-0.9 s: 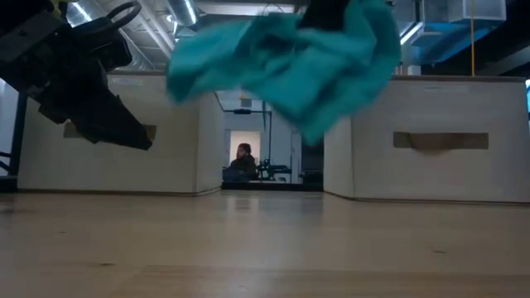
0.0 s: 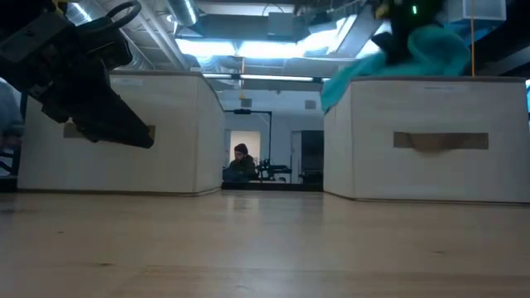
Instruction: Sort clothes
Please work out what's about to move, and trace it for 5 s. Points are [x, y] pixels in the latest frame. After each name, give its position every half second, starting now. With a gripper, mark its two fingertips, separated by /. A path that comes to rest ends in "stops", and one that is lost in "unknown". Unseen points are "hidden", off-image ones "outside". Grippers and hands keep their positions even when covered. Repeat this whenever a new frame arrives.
teal cloth: [401, 70] hidden [454, 98] [456, 96] [457, 96] [459, 96] [460, 96] [461, 96] [461, 96] [461, 96] hidden
left gripper: [152, 145]/[94, 142] [152, 146]/[94, 142] [152, 146]/[94, 142] [155, 144]/[99, 139] [163, 135]/[115, 136] [159, 118]/[124, 143] [154, 107]/[118, 135] [147, 100]/[112, 129] [141, 97]/[104, 126] stops
right gripper: [389, 66]/[399, 66] [418, 120]/[431, 120] [406, 101]/[437, 101] [388, 77]/[416, 78] [337, 59]/[385, 61] [351, 46]/[389, 76] [372, 39]/[405, 77] [397, 22]/[418, 67] [424, 0]/[431, 51] [429, 20]/[445, 81] [441, 56]/[454, 107]

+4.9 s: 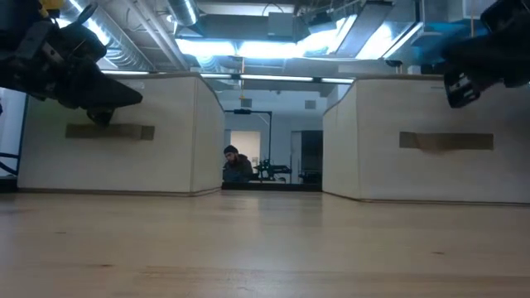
left gripper: [142, 98]/[105, 127] [140, 105]/[102, 131] [140, 87]/[102, 117] [140, 71]/[104, 105] stops

